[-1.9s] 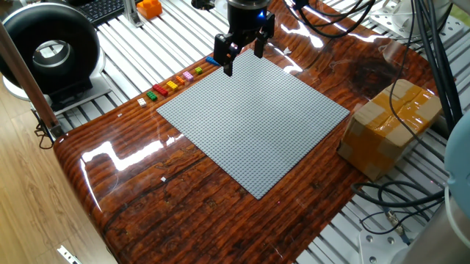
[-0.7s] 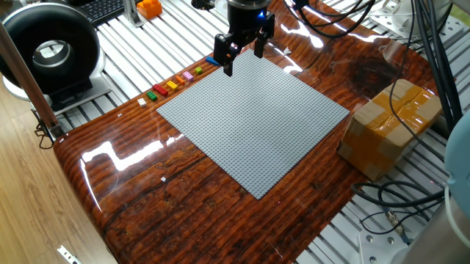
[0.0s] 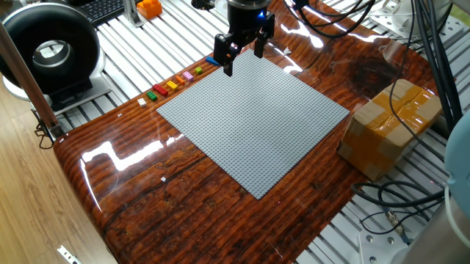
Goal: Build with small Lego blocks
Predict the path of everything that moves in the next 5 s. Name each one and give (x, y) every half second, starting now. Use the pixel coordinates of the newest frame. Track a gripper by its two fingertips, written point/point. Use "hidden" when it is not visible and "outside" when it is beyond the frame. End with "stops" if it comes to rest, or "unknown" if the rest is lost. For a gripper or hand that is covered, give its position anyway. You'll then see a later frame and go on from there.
gripper: (231, 73)/(258, 58) (231, 73)/(258, 58) (231, 73)/(258, 58) (244, 70)/(244, 70) (260, 72)/(260, 71) (262, 72)/(262, 72) (255, 70)/(255, 70) (249, 73)/(249, 73) (248, 74)/(248, 74) (247, 75)/(248, 75) (242, 72)/(242, 72)

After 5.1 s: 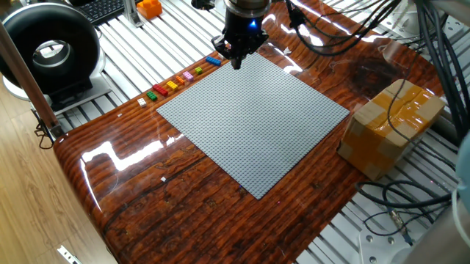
gripper: (236, 67)/(236, 67) (239, 61)/(240, 61) (235, 61)/(235, 61) (233, 61)/(233, 61) (231, 56)/(231, 56) (232, 52)/(232, 52) (229, 47)/(229, 47) (226, 50)/(226, 50) (224, 52)/(224, 52) (221, 50)/(222, 50) (220, 44)/(220, 44)

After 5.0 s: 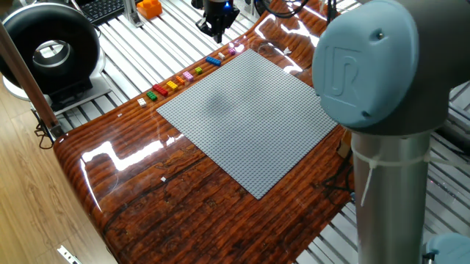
gripper: (217, 42)/(218, 42) (212, 44)/(213, 44) (213, 42)/(213, 42) (211, 43)/(212, 43) (218, 41)/(219, 41) (225, 41)/(225, 40) (230, 38)/(231, 38) (233, 37)/(233, 37) (228, 39)/(229, 39) (227, 42)/(232, 40) (228, 45)/(237, 41)

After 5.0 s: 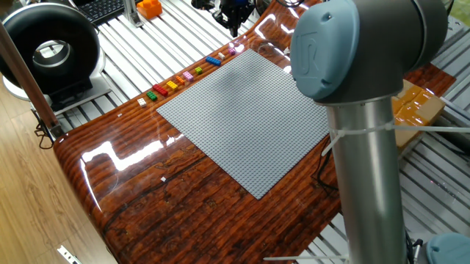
gripper: (228, 45)/(237, 41) (227, 45)/(236, 40) (227, 48)/(235, 44) (226, 51)/(233, 46) stops

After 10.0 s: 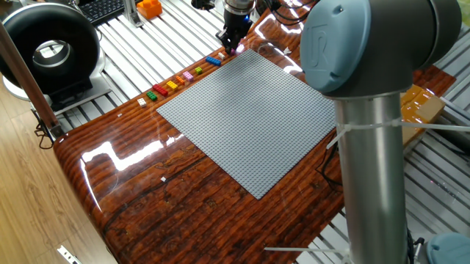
small magenta Lego brick: (232, 51) (232, 51) (232, 51) (241, 53) (243, 53) (243, 54) stops
gripper: (234, 45)/(234, 45) (240, 48)/(240, 48) (241, 53)/(241, 53) (242, 55)/(243, 55) (241, 57)/(242, 57) stops

